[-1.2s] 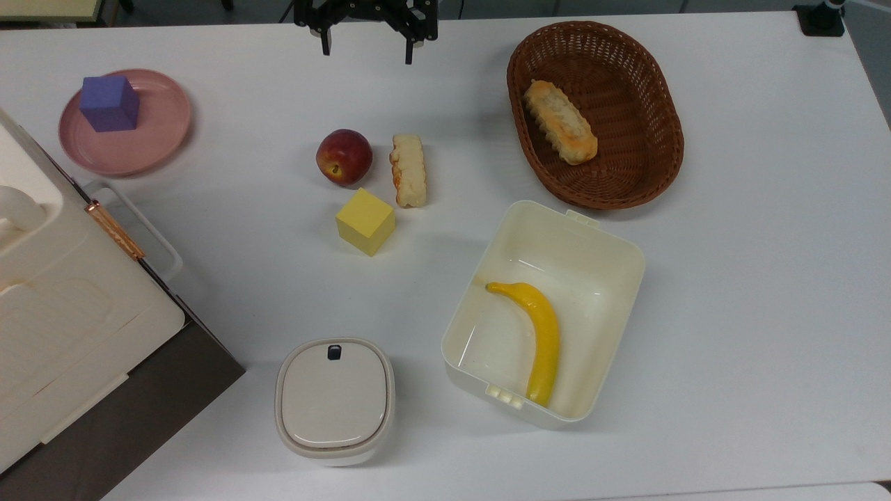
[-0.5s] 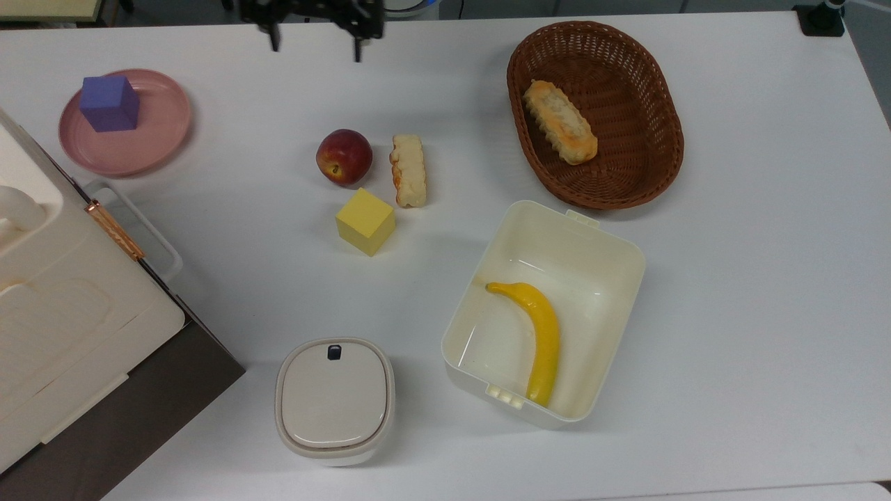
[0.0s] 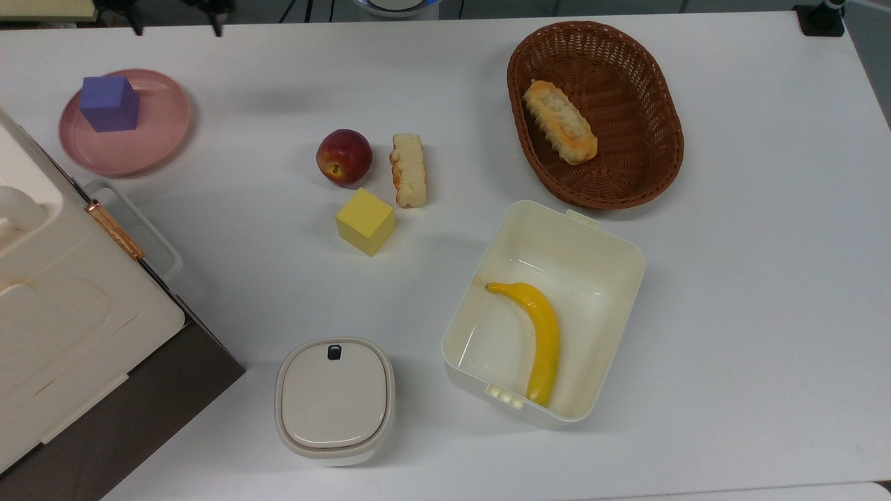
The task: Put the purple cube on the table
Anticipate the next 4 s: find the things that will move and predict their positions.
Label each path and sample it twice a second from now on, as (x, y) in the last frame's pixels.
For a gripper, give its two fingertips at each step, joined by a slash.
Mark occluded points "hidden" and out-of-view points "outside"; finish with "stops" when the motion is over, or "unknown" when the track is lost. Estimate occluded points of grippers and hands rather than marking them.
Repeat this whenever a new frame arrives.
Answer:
purple cube: (109, 103) (109, 103) (109, 103) (110, 104) (111, 104) (127, 112) (213, 146) (295, 216) (300, 253)
black robot gripper: (139, 35)/(219, 36) (64, 44)/(135, 44) (78, 100)/(142, 99) (64, 102)/(129, 100) (72, 103)/(132, 105) (95, 110)/(152, 119) (181, 142)/(239, 155) (263, 168)/(335, 178) (316, 96)/(398, 106)

